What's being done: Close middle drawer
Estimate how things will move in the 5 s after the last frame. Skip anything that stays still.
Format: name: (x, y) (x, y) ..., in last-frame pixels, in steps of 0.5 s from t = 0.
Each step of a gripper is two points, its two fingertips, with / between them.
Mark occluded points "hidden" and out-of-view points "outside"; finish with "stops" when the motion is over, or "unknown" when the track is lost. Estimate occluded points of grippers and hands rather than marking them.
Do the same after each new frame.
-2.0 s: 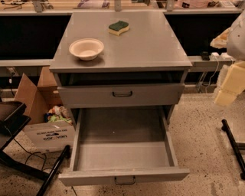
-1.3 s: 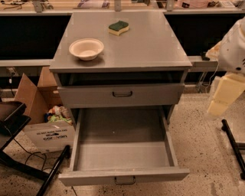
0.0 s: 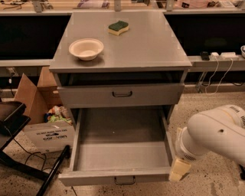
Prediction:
gray drawer with black handle: (123, 145) (123, 145) (123, 145) (123, 145) (123, 145) (123, 142) (122, 139) (123, 136) (123, 133) stops
robot gripper: (173, 181)/(178, 131) (171, 183)/(176, 143) (170, 184)/(173, 155) (168, 186)/(170, 167) (166, 188)/(167, 177) (162, 185)/(165, 174) (160, 180)/(163, 170) (157, 173)/(160, 165) (154, 169)/(158, 162) (152, 167)/(157, 161) (152, 168)/(156, 161)

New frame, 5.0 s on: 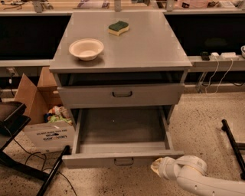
gray drawer with black handle: (122, 132) (122, 131) (122, 129) (122, 126) (122, 124) (122, 122) (122, 119) (122, 119) (122, 119) (122, 118) (122, 116)
robot gripper: (152, 168)/(156, 161) (148, 167)/(153, 160) (144, 164)/(148, 157) (142, 161)/(147, 154) (141, 158)/(145, 152) (140, 155)/(144, 149) (139, 151)/(142, 145) (138, 151)/(142, 145) (138, 150)/(142, 144) (138, 149)/(142, 143) (139, 146)/(142, 141)

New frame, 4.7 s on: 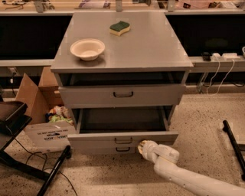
gray drawer with black handle: (122, 117) (122, 115) (122, 114) (122, 112) (122, 110) (122, 108) (122, 107) (121, 107) stops
robot gripper: (139, 148)/(142, 142) (139, 146)/(142, 140) (139, 143)/(142, 137) (139, 140)/(142, 135) (139, 137)/(142, 132) (139, 135)/(142, 129) (139, 133)/(142, 128) (139, 132)/(142, 127) (138, 137)/(141, 126) (137, 142)/(141, 126) (137, 141)/(141, 124)

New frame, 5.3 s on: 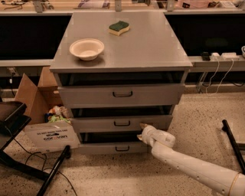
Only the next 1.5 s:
robot gripper: (137, 136)/(140, 124) (145, 137)/(147, 130) (150, 144)/(152, 138) (147, 140)/(149, 134)

